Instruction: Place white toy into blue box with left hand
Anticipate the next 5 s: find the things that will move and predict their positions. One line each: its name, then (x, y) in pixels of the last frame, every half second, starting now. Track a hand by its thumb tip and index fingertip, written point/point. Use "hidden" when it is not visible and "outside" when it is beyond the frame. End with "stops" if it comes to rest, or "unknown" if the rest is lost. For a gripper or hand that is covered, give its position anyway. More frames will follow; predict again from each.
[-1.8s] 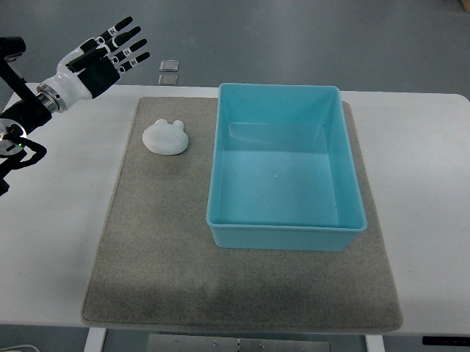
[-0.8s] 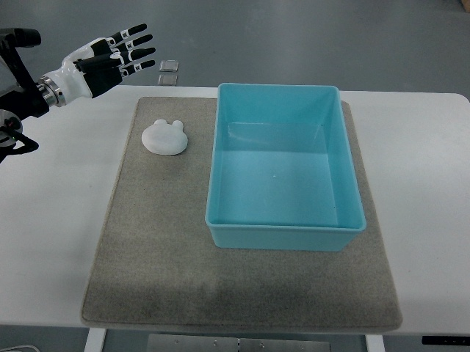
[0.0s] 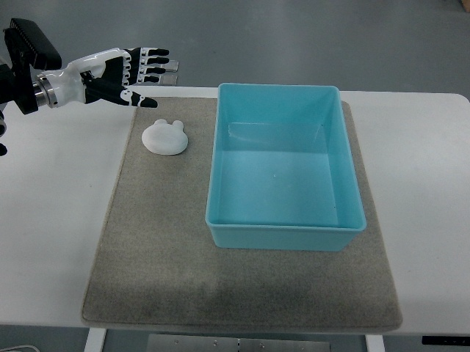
white plush bunny toy: (165, 138) (165, 138) (165, 138) (165, 138) (165, 138) (165, 139) (160, 139) (149, 116) (141, 69) (155, 52) (201, 78)
black and white robot hand: (156, 105)/(168, 52) (156, 130)/(175, 77) (155, 148)/(181, 96) (157, 156)/(186, 106) (159, 165)/(188, 116) (159, 162)/(184, 128) (161, 152)/(173, 128) (151, 126)/(161, 103) (143, 81)/(153, 54) (156, 65)/(168, 37) (200, 91)/(216, 64)

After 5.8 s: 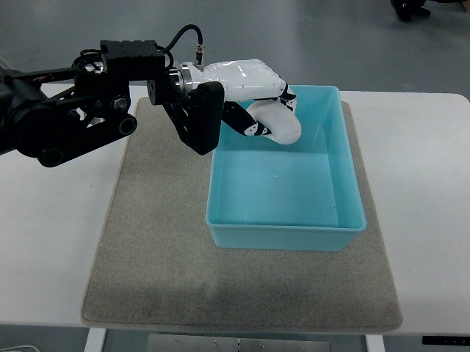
white plush bunny toy: (275, 120) (273, 138) (274, 154) (280, 165) (293, 164) stops
black and white robot hand: (270, 133)/(295, 109) (269, 150)/(293, 128) (268, 164)/(296, 139) (262, 164)/(316, 110) (268, 107)/(292, 28) (217, 45)/(219, 9) (183, 10)/(175, 0) (166, 17)/(159, 5) (148, 27)/(140, 16) (150, 35)/(142, 24) (157, 43)/(150, 32)

